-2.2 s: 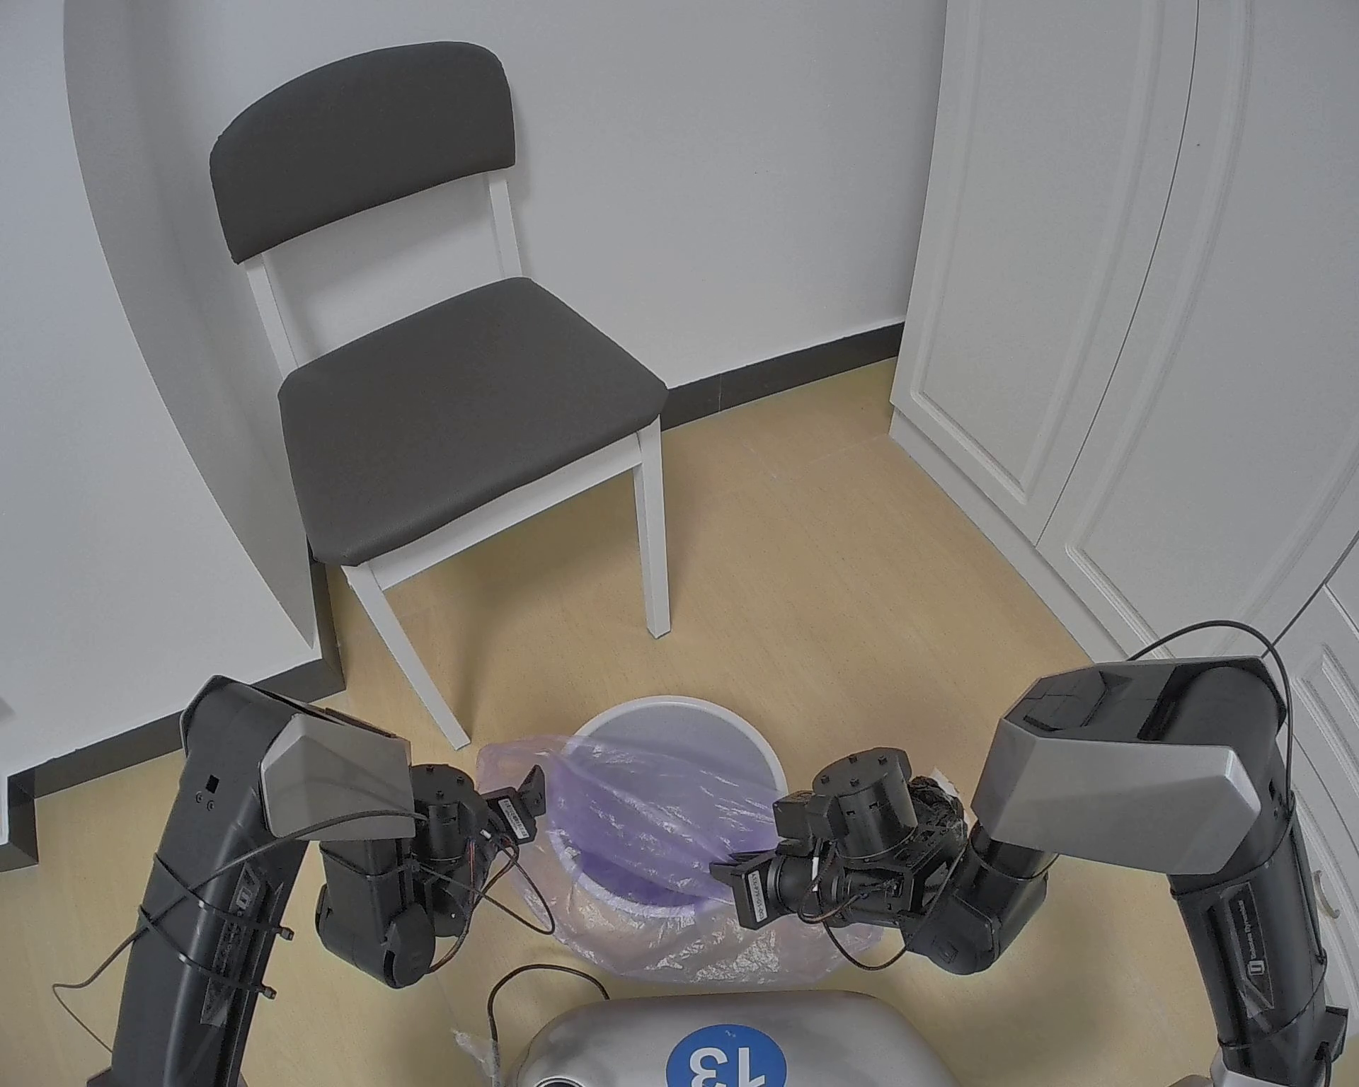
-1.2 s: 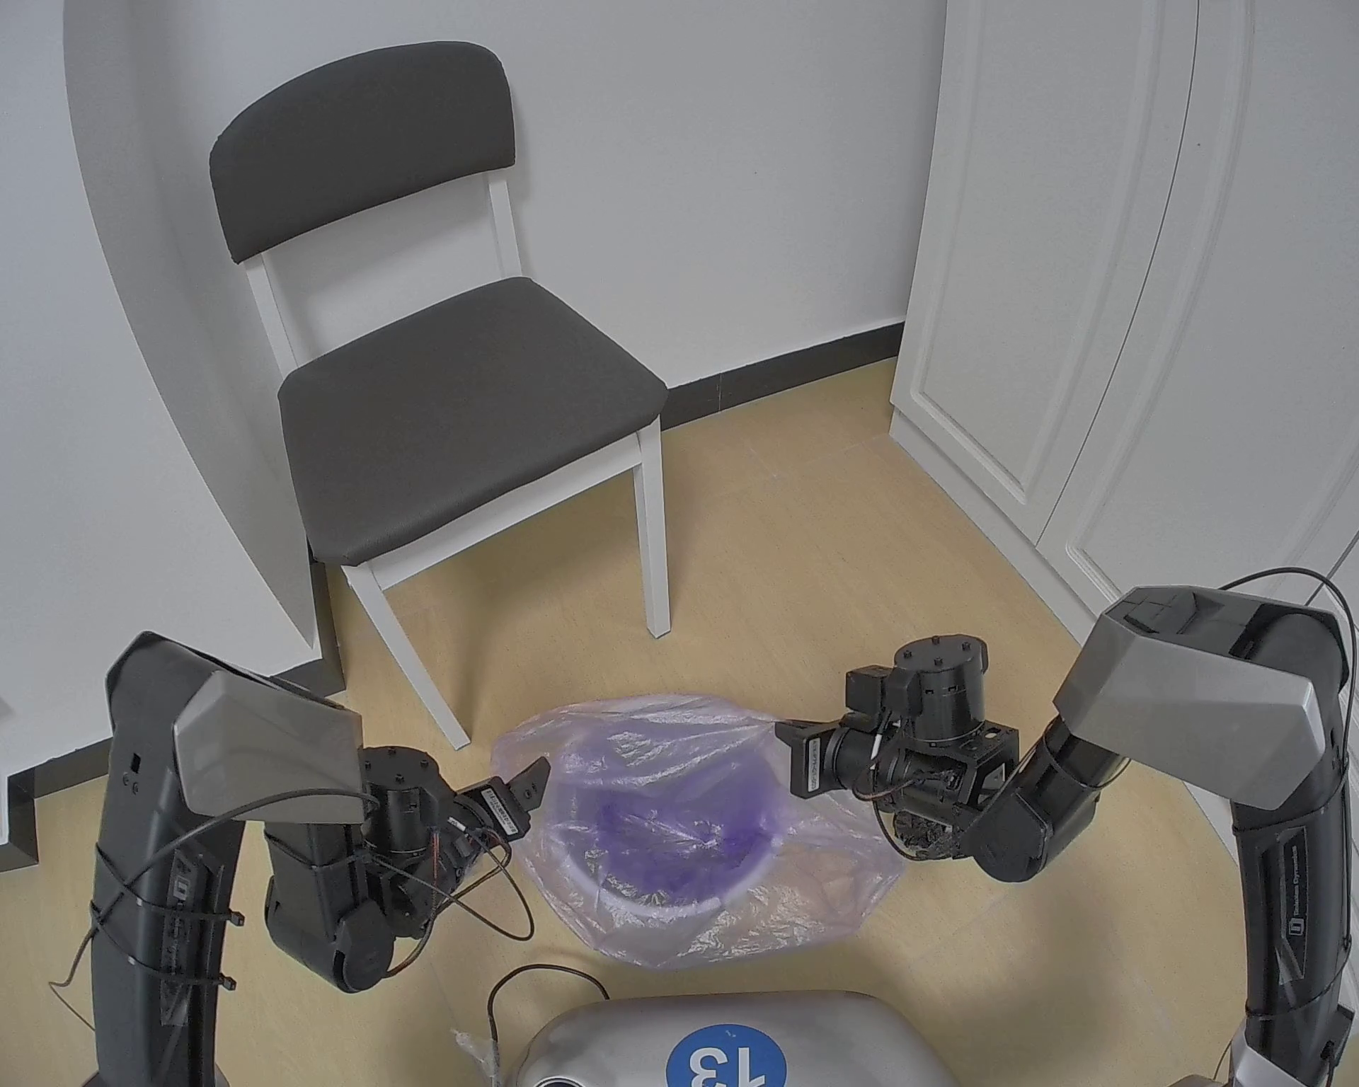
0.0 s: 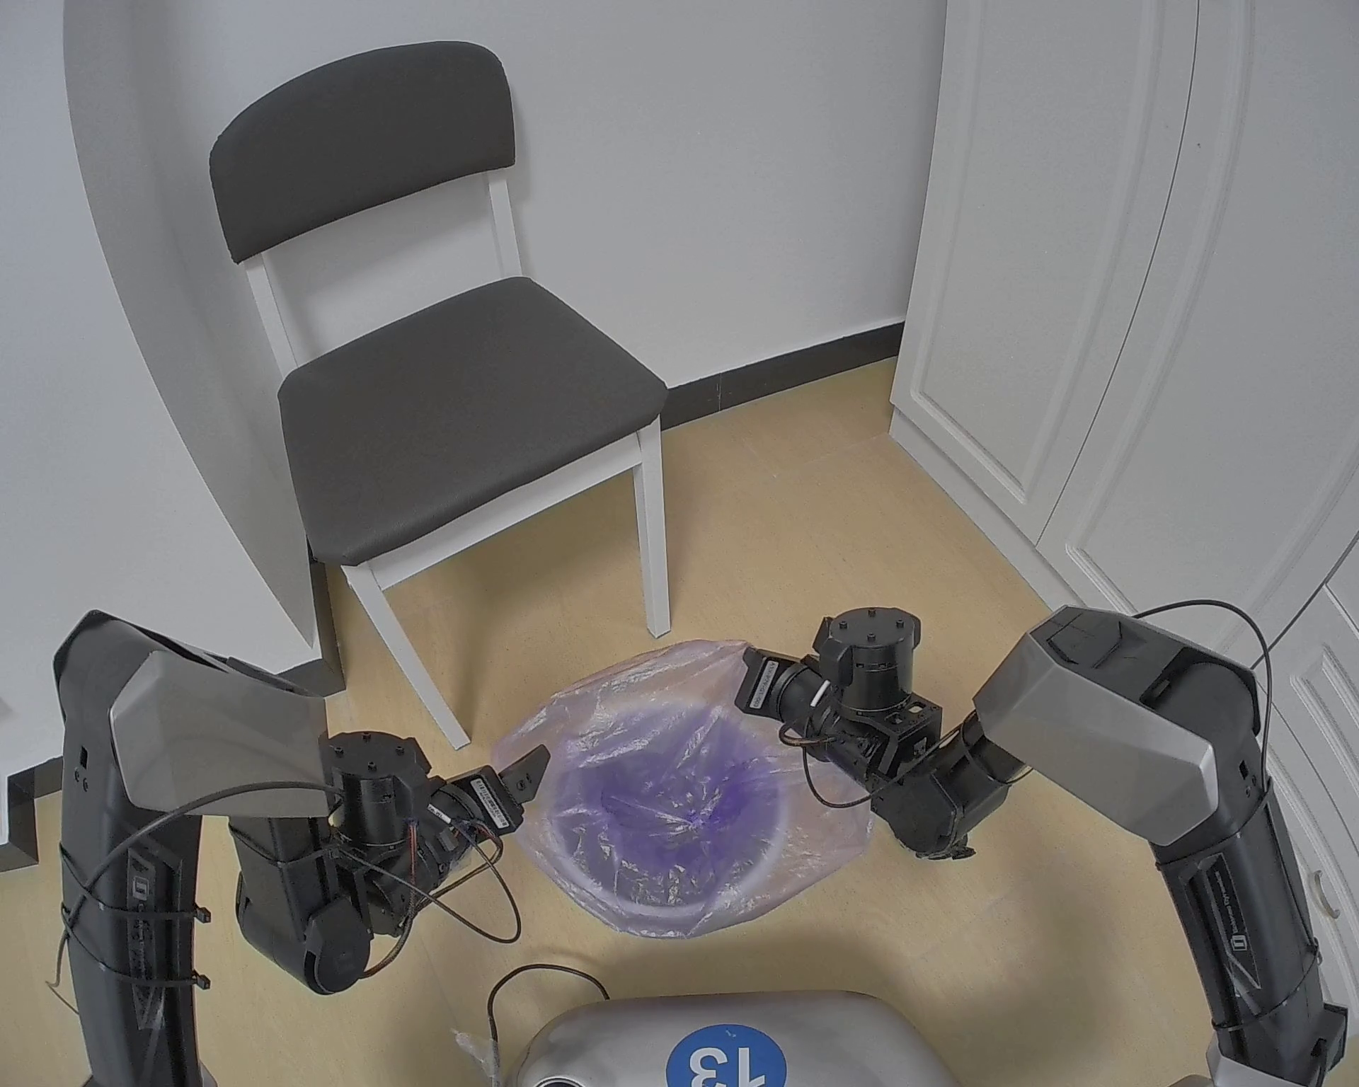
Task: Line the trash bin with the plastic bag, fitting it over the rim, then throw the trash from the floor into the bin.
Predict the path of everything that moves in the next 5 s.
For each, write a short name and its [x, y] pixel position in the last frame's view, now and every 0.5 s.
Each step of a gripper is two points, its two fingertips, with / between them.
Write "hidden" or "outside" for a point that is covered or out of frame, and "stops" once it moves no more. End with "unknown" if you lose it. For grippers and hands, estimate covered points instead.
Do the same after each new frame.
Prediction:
robot's left gripper: [467, 785]/[549, 759] [472, 793]/[554, 768] [474, 797]/[557, 773] [474, 799]/[557, 775] [474, 800]/[557, 776] [476, 801]/[559, 777] [484, 810]/[577, 806] [518, 775]/[614, 796] [508, 707]/[602, 721] [476, 698]/[569, 707] [521, 778]/[619, 804]
robot's right gripper: [744, 651]/[748, 652] [722, 634]/[725, 635] [718, 630]/[722, 632] [719, 624]/[723, 625] [713, 615]/[732, 623] [689, 609]/[765, 633] [740, 747]/[831, 729] [765, 763]/[854, 737] [760, 711]/[849, 704] [752, 691]/[839, 690] [752, 697]/[838, 696]

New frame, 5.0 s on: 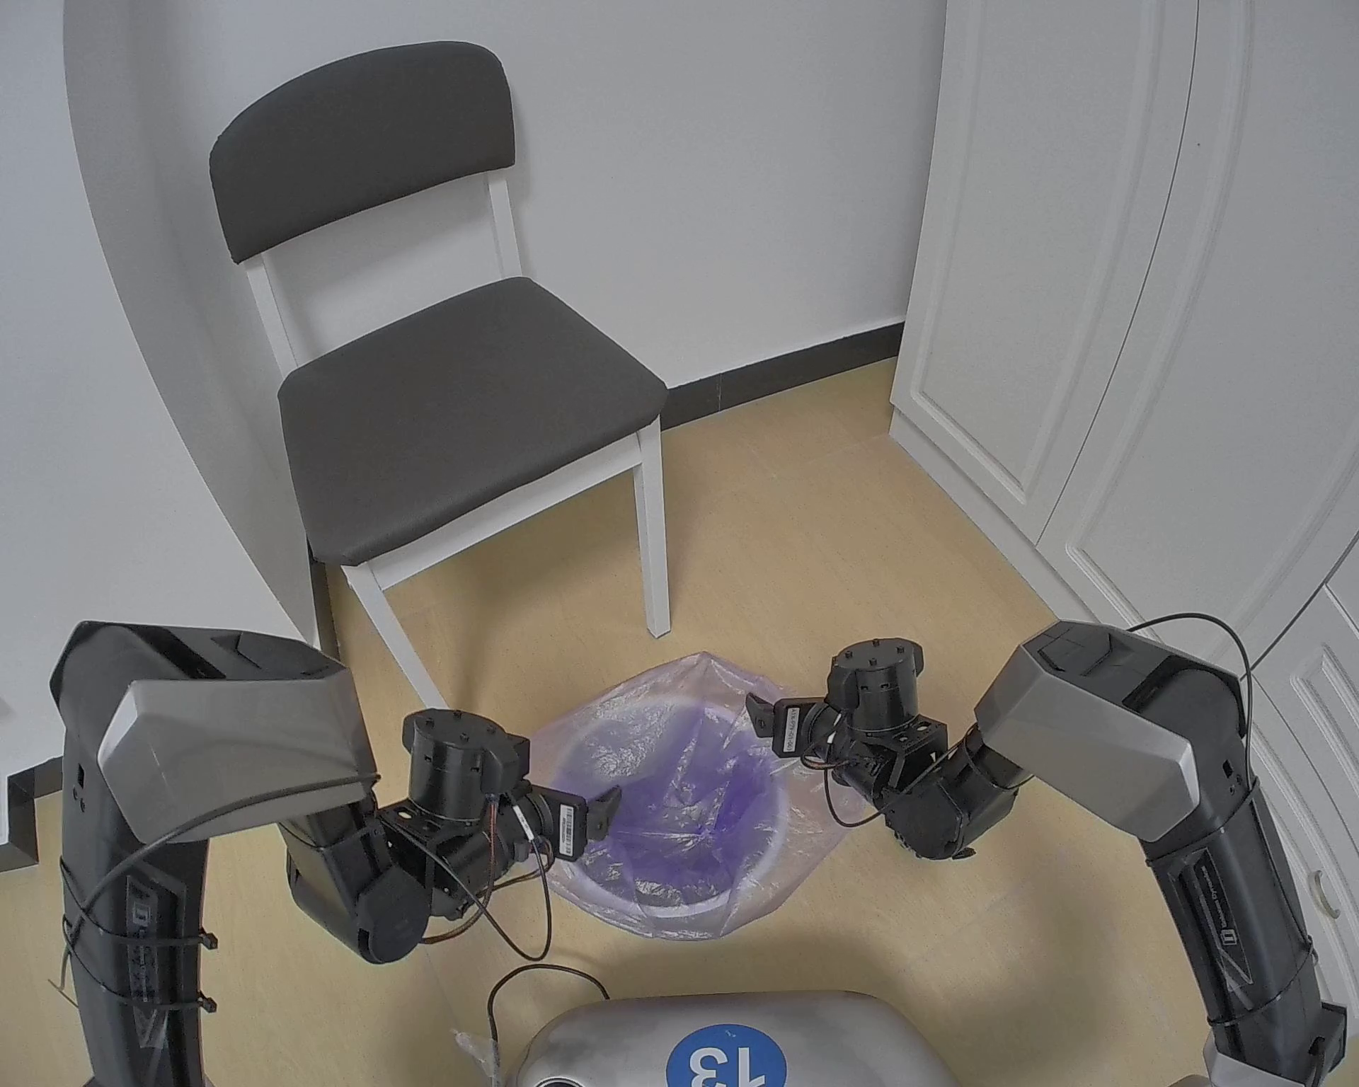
robot's left gripper: [521, 778]/[619, 804] [541, 789]/[637, 821] [493, 749]/[585, 772] [473, 714]/[564, 730] [456, 715]/[545, 727] [453, 726]/[540, 738] [449, 734]/[535, 746] [435, 730]/[523, 735] [432, 775]/[519, 800] [435, 775]/[519, 807] [435, 738]/[513, 770]
robot's right gripper: [752, 697]/[838, 696] [753, 708]/[839, 705] [755, 691]/[841, 690] [750, 680]/[834, 681] [752, 678]/[835, 681] [755, 710]/[836, 722] [757, 692]/[837, 711] [782, 711]/[865, 718] [832, 770]/[911, 745] [833, 750]/[913, 727] [823, 735]/[899, 698]

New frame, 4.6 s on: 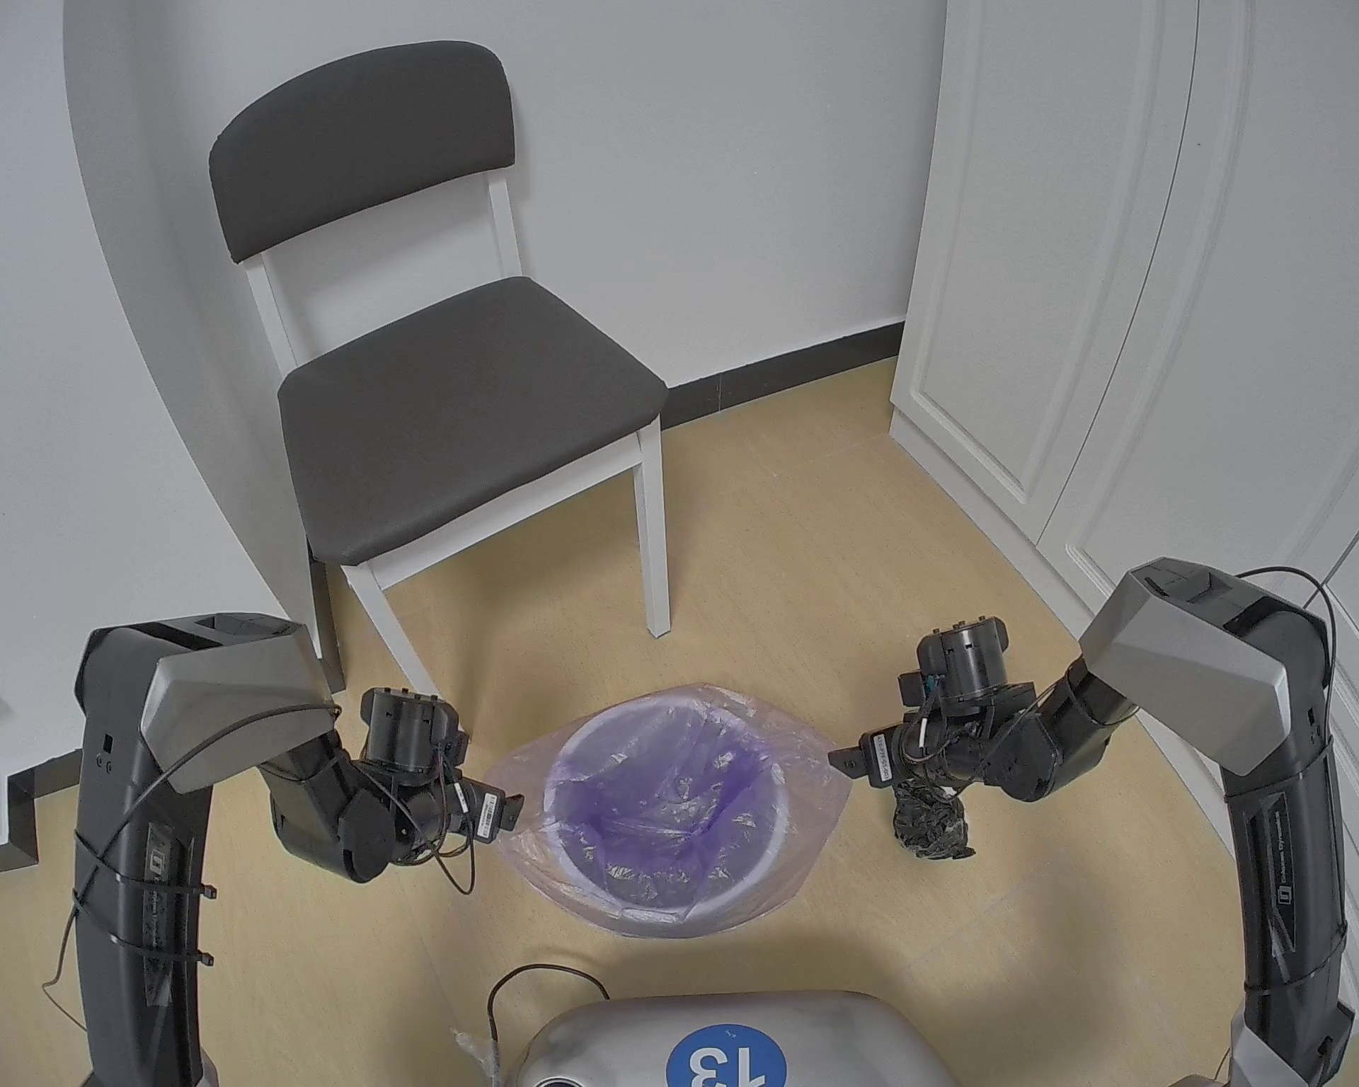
robot's left gripper: [436, 767]/[520, 799] [435, 735]/[514, 767] [409, 722]/[489, 750] [339, 718]/[421, 740] [386, 751]/[470, 775] [427, 768]/[511, 796] [447, 772]/[528, 798] [467, 735]/[544, 761] [452, 718]/[529, 745] [379, 704]/[460, 728] [381, 711]/[462, 736]
robot's right gripper: [835, 759]/[915, 735] [820, 742]/[895, 704] [786, 752]/[858, 711] [789, 715]/[860, 681] [760, 679]/[836, 670] [761, 753]/[837, 731] [799, 711]/[875, 696] [825, 705]/[903, 689] [805, 706]/[881, 687] [756, 754]/[826, 727] [778, 740]/[849, 715]

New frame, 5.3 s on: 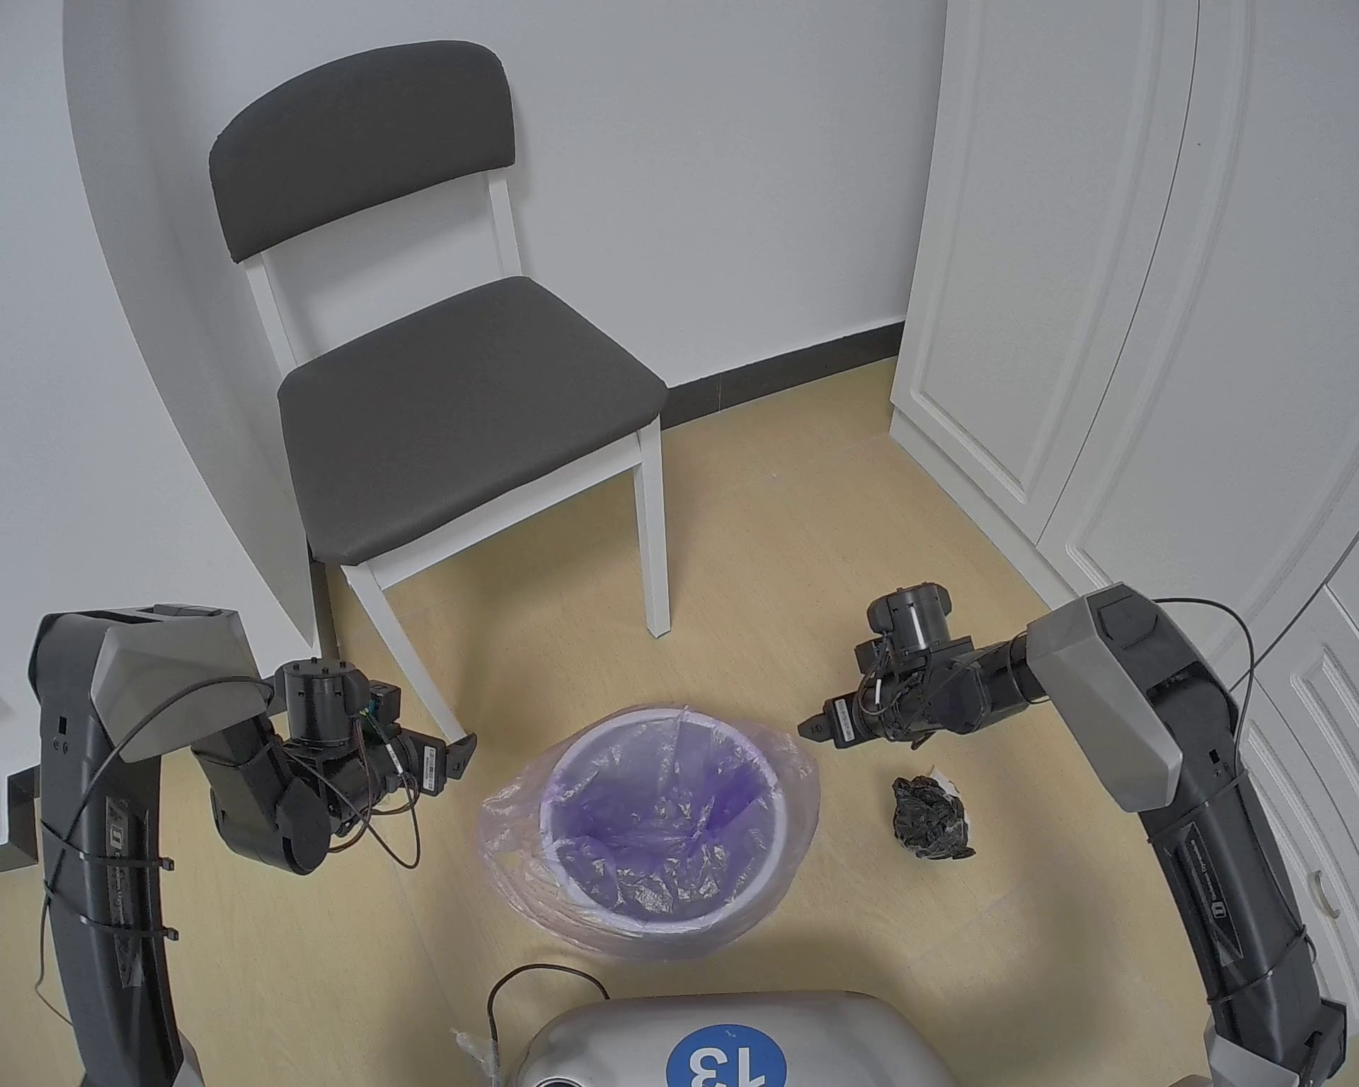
robot's left gripper: [392, 717]/[474, 743] [387, 736]/[470, 763] [387, 748]/[469, 776] [388, 746]/[471, 774] [385, 737]/[469, 764] [385, 749]/[468, 777] [387, 763]/[470, 790] [379, 772]/[463, 791] stops
robot's right gripper: [809, 731]/[882, 710] [795, 833]/[864, 787] [791, 797]/[861, 753] [793, 755]/[860, 714] [777, 753]/[841, 712] [773, 712]/[843, 686] [763, 690]/[834, 678] [768, 708]/[839, 691] [800, 763]/[874, 739] [814, 746]/[886, 714] [777, 764]/[843, 725]

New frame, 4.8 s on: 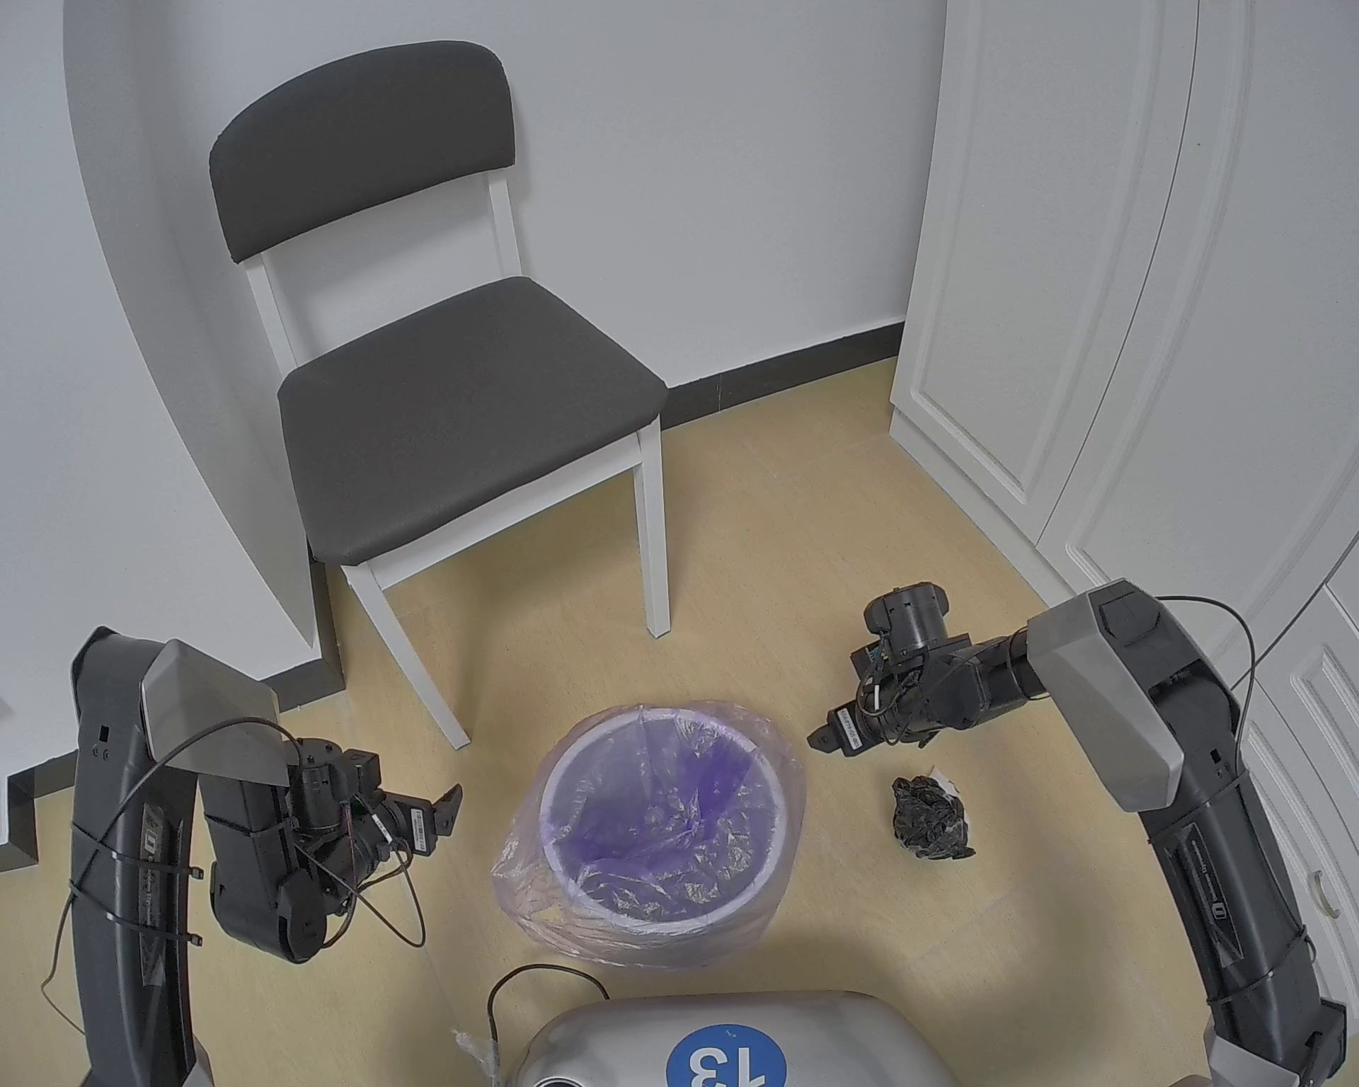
robot's left gripper: [374, 777]/[459, 795] [373, 782]/[458, 800] [399, 784]/[485, 805] [440, 759]/[526, 784] [474, 750]/[554, 788] [462, 733]/[546, 763] [437, 737]/[525, 756] [422, 763]/[510, 769] [413, 768]/[501, 766] stops
robot's right gripper: [807, 741]/[878, 707] [767, 762]/[833, 724] [814, 732]/[884, 707] [844, 691]/[920, 686] [877, 667]/[949, 673] [873, 682]/[942, 691] [874, 683]/[941, 695] [872, 680]/[939, 692] [867, 631]/[932, 634] [819, 713]/[889, 707] [810, 741]/[892, 731]

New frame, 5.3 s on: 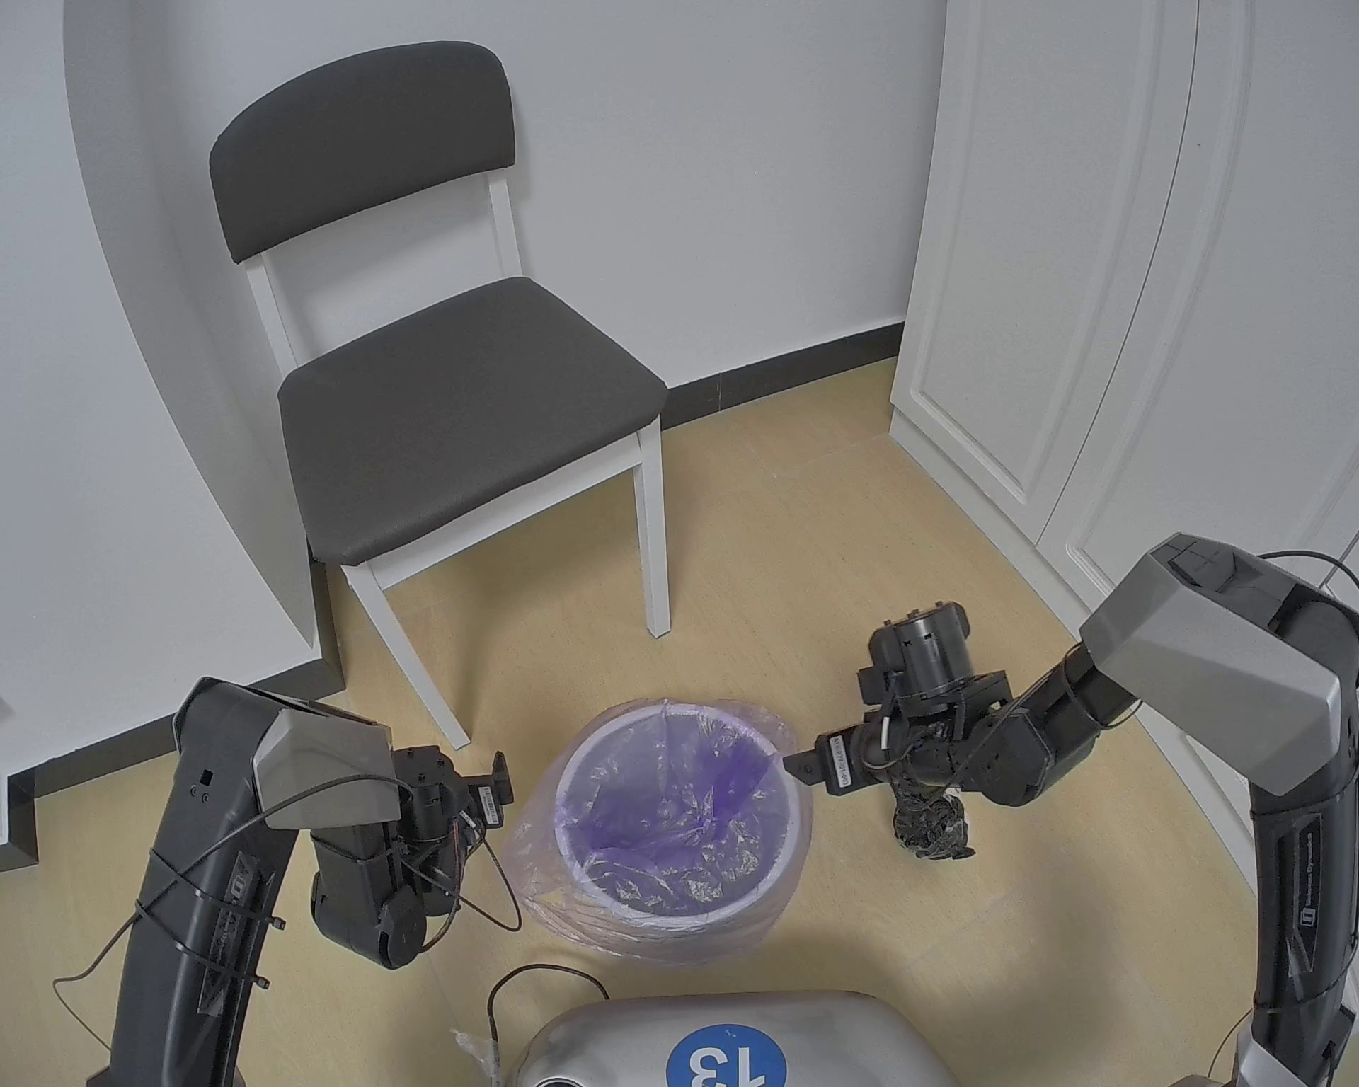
robot's left gripper: [413, 766]/[501, 761] [412, 766]/[500, 761] [390, 725]/[476, 713] [359, 663]/[450, 646] [357, 656]/[447, 637] stops
robot's right gripper: [783, 758]/[872, 729] [749, 793]/[834, 740] [738, 801]/[821, 743] [748, 795]/[829, 738] [727, 785]/[807, 731] [726, 796]/[805, 741] [770, 782]/[774, 778] [775, 774]/[779, 771] [793, 793]/[798, 790] [786, 784]/[791, 781] [778, 722]/[783, 721]

